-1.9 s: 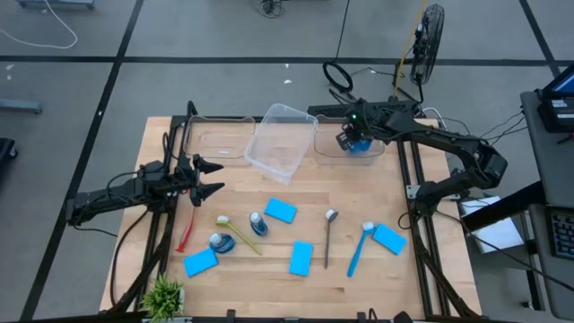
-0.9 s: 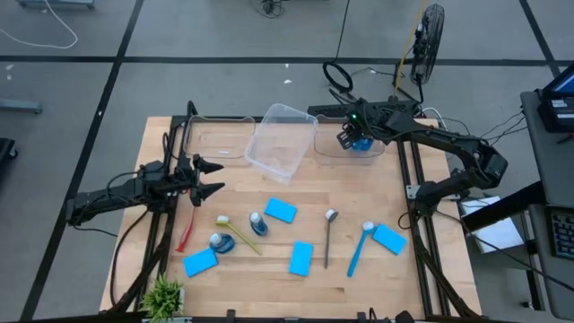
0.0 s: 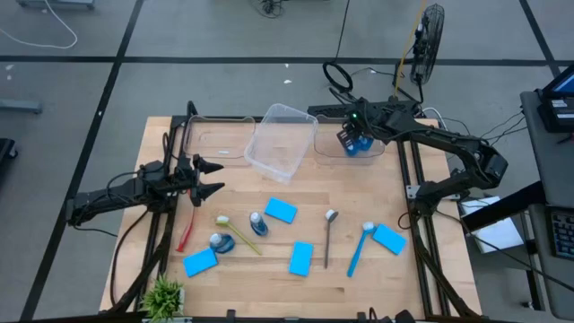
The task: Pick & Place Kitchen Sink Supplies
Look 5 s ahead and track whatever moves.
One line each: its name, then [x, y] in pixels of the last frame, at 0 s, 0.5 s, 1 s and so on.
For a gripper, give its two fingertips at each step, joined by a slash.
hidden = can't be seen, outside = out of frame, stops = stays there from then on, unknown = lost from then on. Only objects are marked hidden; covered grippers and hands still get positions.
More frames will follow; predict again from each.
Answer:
robot's left gripper: [224, 168]/[224, 185] [224, 168]/[224, 185] [224, 168]/[224, 184] [225, 168]/[224, 184] [225, 168]/[224, 184] [225, 168]/[224, 184] [224, 167]/[223, 181] [219, 163]/[216, 180] [219, 173]/[220, 191] [212, 198]/[214, 213] [211, 219]/[217, 236]
robot's right gripper: [350, 127]/[358, 122] [351, 118]/[359, 112] [343, 122]/[350, 116] [343, 140]/[349, 132] [356, 151]/[360, 143] [360, 158]/[363, 151] [359, 165]/[361, 158] stops

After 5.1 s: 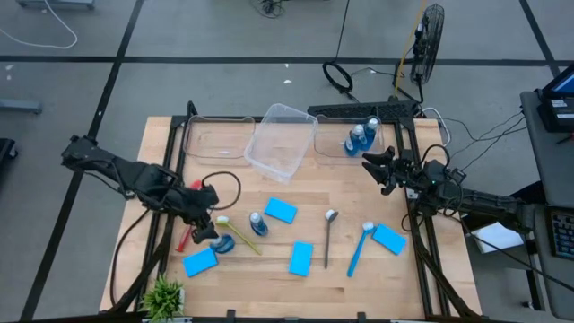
robot's left gripper: [212, 221]/[219, 237] [212, 223]/[219, 241] [209, 223]/[215, 243] [213, 224]/[219, 245] stops

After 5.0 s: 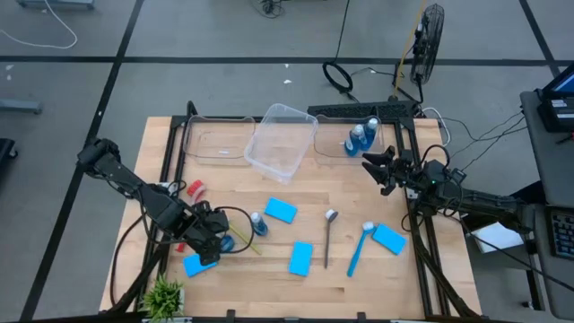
blue dish soap bottle: [222, 242] [221, 243] [222, 245] [231, 243] [250, 232] [270, 216] [285, 194] [303, 176] [319, 175] [325, 179] [322, 179]
robot's left gripper: [219, 229]/[223, 247] [219, 234]/[221, 243] [216, 238]/[217, 247] [225, 233]/[226, 243] [245, 222]/[244, 233] [261, 206]/[260, 217] [273, 181]/[274, 191] [292, 160]/[296, 168] [314, 165]/[316, 174] [317, 170]/[319, 180] [316, 170]/[318, 180]
robot's right gripper: [361, 164]/[362, 156] [361, 164]/[362, 156] [361, 164]/[362, 156] [361, 164]/[362, 156] [361, 164]/[362, 156] [361, 164]/[362, 156] [361, 164]/[362, 156] [362, 163]/[362, 156] [367, 164]/[365, 155] [355, 164]/[356, 153] [347, 171]/[345, 157]

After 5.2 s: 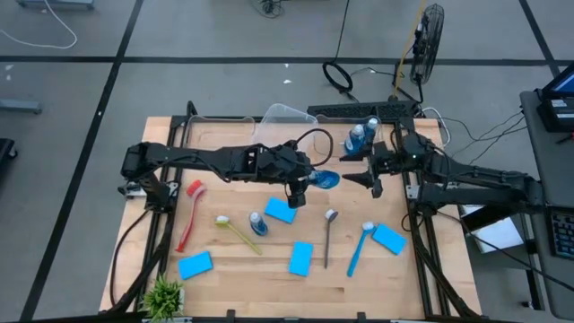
blue dish soap bottle: [321, 179] [323, 183] [326, 185] [330, 186] [331, 187] [332, 189] [333, 190] [332, 188] [330, 175] [332, 148] [334, 137]
robot's left gripper: [316, 170]/[318, 180] [317, 172]/[318, 181] [324, 176]/[325, 185] [325, 175]/[326, 185] [326, 178]/[327, 187] [327, 179]/[327, 189] [327, 180]/[327, 190] [324, 160]/[328, 183] [312, 141]/[319, 166] [299, 144]/[308, 166] [287, 148]/[296, 169]
robot's right gripper: [342, 175]/[340, 160] [334, 179]/[332, 162] [331, 187]/[328, 170] [328, 191]/[326, 175] [327, 192]/[324, 177] [326, 190]/[325, 180] [327, 191]/[325, 184] [326, 188]/[325, 182] [325, 173]/[326, 167] [328, 143]/[332, 137] [331, 134]/[336, 128]

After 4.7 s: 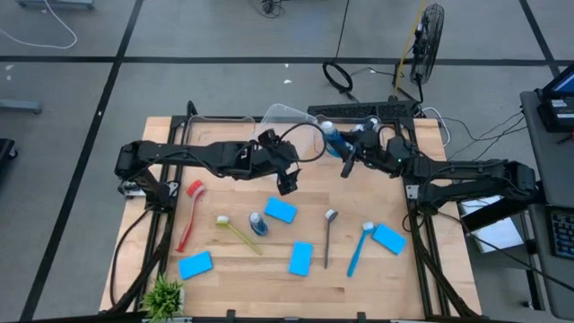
blue dish soap bottle: [334, 140] [335, 135] [335, 131] stops
robot's left gripper: [291, 147]/[300, 168] [284, 144]/[292, 165] [269, 129]/[277, 151] [265, 126]/[270, 147] [236, 131]/[241, 150] [227, 138]/[233, 157] stops
robot's right gripper: [329, 138]/[333, 132] [338, 124]/[344, 120] [335, 120]/[340, 118] [333, 122]/[339, 121] [334, 120]/[340, 119] [333, 121]/[339, 121] stops

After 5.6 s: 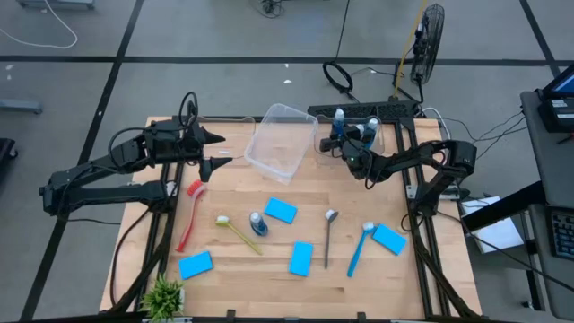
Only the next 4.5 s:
robot's right gripper: [334, 124]/[343, 123] [333, 124]/[343, 123] [333, 124]/[344, 122] [334, 124]/[344, 122] [337, 121]/[345, 118] [340, 121]/[345, 119] [342, 120]/[347, 119] [342, 120]/[348, 118] [341, 118]/[350, 116] [346, 109]/[356, 108]

